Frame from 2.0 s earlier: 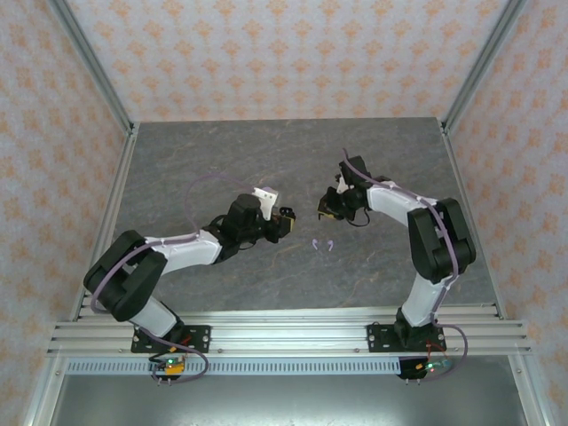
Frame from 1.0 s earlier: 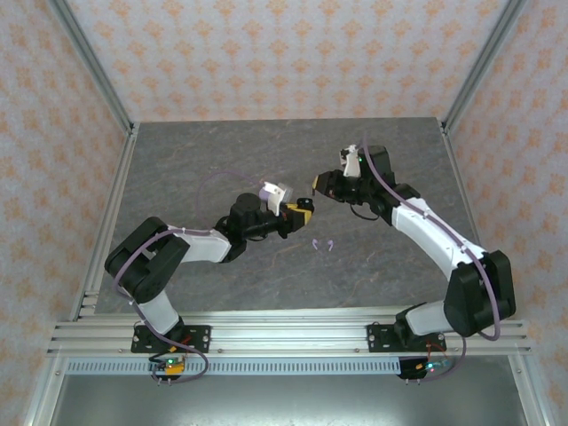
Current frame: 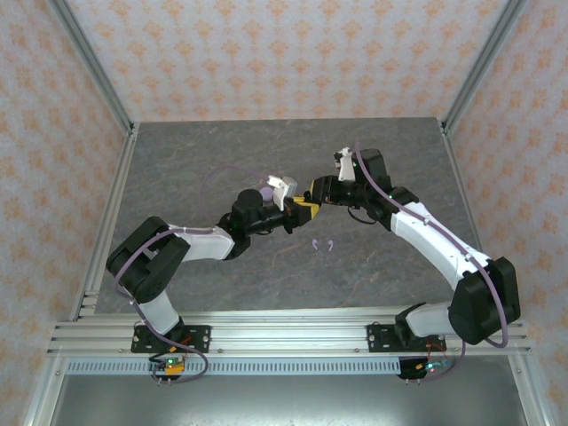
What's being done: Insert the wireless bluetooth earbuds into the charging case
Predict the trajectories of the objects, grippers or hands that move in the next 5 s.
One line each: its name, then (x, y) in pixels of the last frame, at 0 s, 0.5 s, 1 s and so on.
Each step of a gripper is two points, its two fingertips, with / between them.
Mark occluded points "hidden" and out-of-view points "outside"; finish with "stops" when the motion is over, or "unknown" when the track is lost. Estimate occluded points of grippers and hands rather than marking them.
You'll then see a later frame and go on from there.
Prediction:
black charging case: (310, 198) (311, 197) (311, 198) (312, 199) (313, 201) (313, 202) (313, 203) (314, 203) (314, 205) (315, 208) (317, 215)
robot's left gripper: (314, 204)/(317, 207) (314, 203)/(317, 205) (314, 203)/(317, 206) (316, 206)/(319, 209) (317, 207)/(320, 211) (317, 208)/(320, 212) (317, 209)/(320, 212) (316, 208)/(319, 212) (316, 210)/(319, 214) (316, 214)/(319, 218) (316, 220)/(319, 224)
robot's right gripper: (312, 188)/(316, 188) (313, 189)/(317, 189) (311, 191)/(318, 192) (308, 194)/(318, 194) (307, 197)/(318, 196) (308, 198)/(321, 197) (313, 197)/(325, 196) (324, 194)/(325, 194) (320, 197)/(322, 197) (317, 199)/(322, 199) (323, 189)/(327, 189)

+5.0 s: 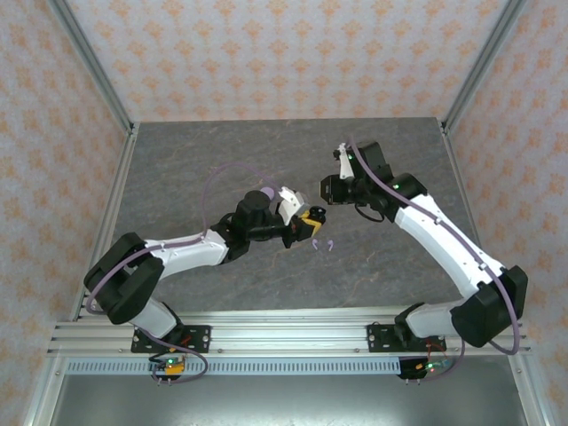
black charging case: (317, 215) (313, 221) (313, 220) (313, 218) (309, 212) (302, 190) (299, 173) (295, 167) (291, 166) hidden hidden
robot's left gripper: (316, 219)/(319, 224) (313, 225)/(315, 230) (312, 222)/(315, 227) (311, 221)/(314, 225) (310, 216)/(313, 220) (298, 192)/(302, 194) (298, 176)/(303, 176) (297, 172)/(301, 172) (294, 175)/(299, 174) (286, 172)/(300, 171) (269, 167)/(285, 169)
robot's right gripper: (323, 189)/(327, 189) (313, 199)/(316, 199) (311, 205)/(314, 205) (312, 204)/(314, 204) (313, 204)/(316, 204) (339, 192)/(347, 193) (350, 208)/(358, 209) (350, 215)/(358, 217) (349, 216)/(358, 218) stops

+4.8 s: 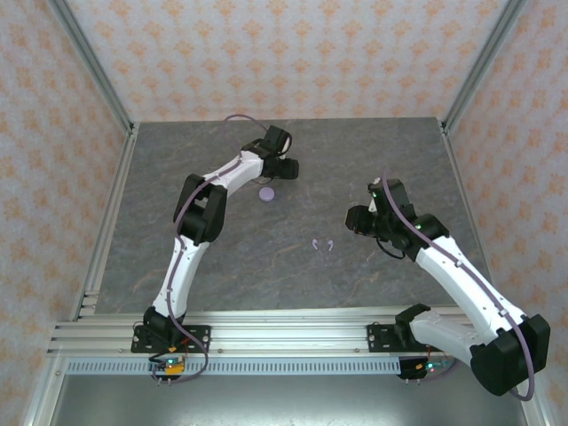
purple charging case: (266, 193) (266, 193) (266, 193) (267, 195) (267, 197) (268, 199) (276, 214) (283, 229) stops
robot's left gripper: (277, 171)/(292, 172) (255, 160)/(272, 162) (246, 184)/(267, 187) (253, 189)/(274, 194) (258, 190)/(275, 194) (262, 197)/(276, 200) (273, 219)/(286, 223) (276, 228)/(295, 232) (267, 206)/(284, 208) (261, 219)/(268, 219) (263, 223)/(269, 223)
robot's right gripper: (350, 217)/(359, 220) (351, 219)/(363, 222) (352, 222)/(364, 224) (353, 221)/(366, 224) (353, 222)/(366, 225) (353, 223)/(367, 226) (351, 228)/(364, 231) (347, 231)/(360, 234) (329, 239)/(341, 241) (300, 234)/(303, 235) (295, 232)/(297, 232)

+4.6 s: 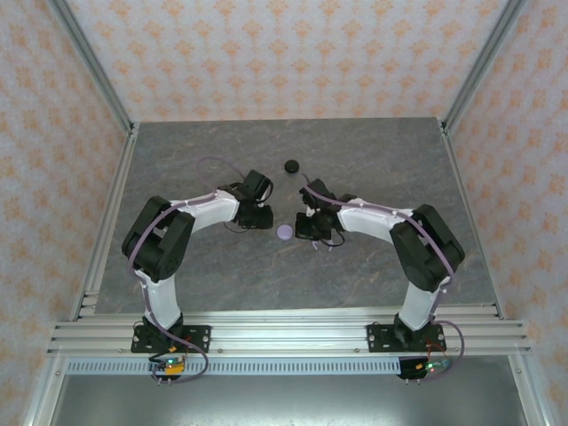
purple charging case: (285, 232) (285, 232) (285, 232) (285, 232) (285, 232) (285, 232) (285, 233) (286, 232) (287, 231) (287, 215) (288, 201)
robot's left gripper: (262, 223)/(268, 223) (264, 224)/(270, 224) (268, 228)/(276, 228) (244, 220)/(254, 219) (258, 229)/(270, 226) (269, 236)/(283, 233) (272, 235)/(285, 232) (277, 234)/(288, 230) (283, 233)/(290, 230) (284, 233)/(288, 231) (289, 194)/(293, 194)
robot's right gripper: (299, 234)/(301, 235) (294, 231)/(296, 231) (296, 229)/(297, 229) (301, 220)/(305, 220) (296, 222)/(303, 223) (292, 227)/(299, 229) (290, 227)/(296, 229) (291, 227)/(295, 228) (293, 227)/(297, 228) (299, 222)/(305, 223) (318, 201)/(325, 202)

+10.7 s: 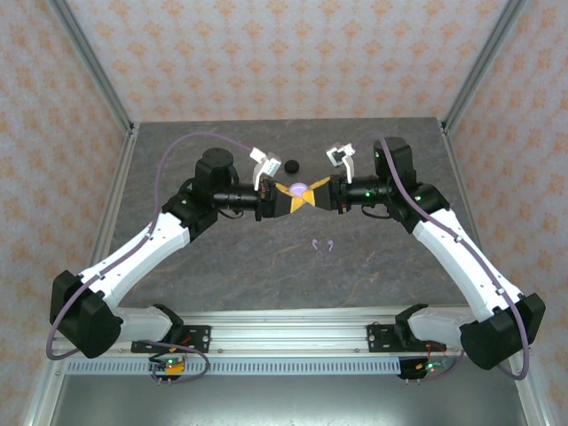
purple charging case: (298, 193) (299, 194) (299, 197) (301, 203) (304, 207) (304, 208) (301, 214) (297, 222) (295, 222) stops
robot's left gripper: (300, 198)/(302, 201) (300, 198)/(302, 202) (300, 199)/(302, 202) (302, 202)/(304, 206) (306, 207)/(308, 212) (305, 210)/(307, 215) (303, 213)/(305, 218) (298, 226)/(300, 231) (295, 225)/(297, 230) stops
robot's right gripper: (304, 195)/(306, 193) (304, 197)/(306, 194) (305, 199)/(309, 194) (311, 203)/(319, 197) (308, 208)/(318, 201) (310, 204)/(321, 197) (325, 188)/(340, 185) (339, 225)/(352, 226) (333, 241)/(343, 243) (328, 238)/(338, 240) (325, 239)/(334, 241)

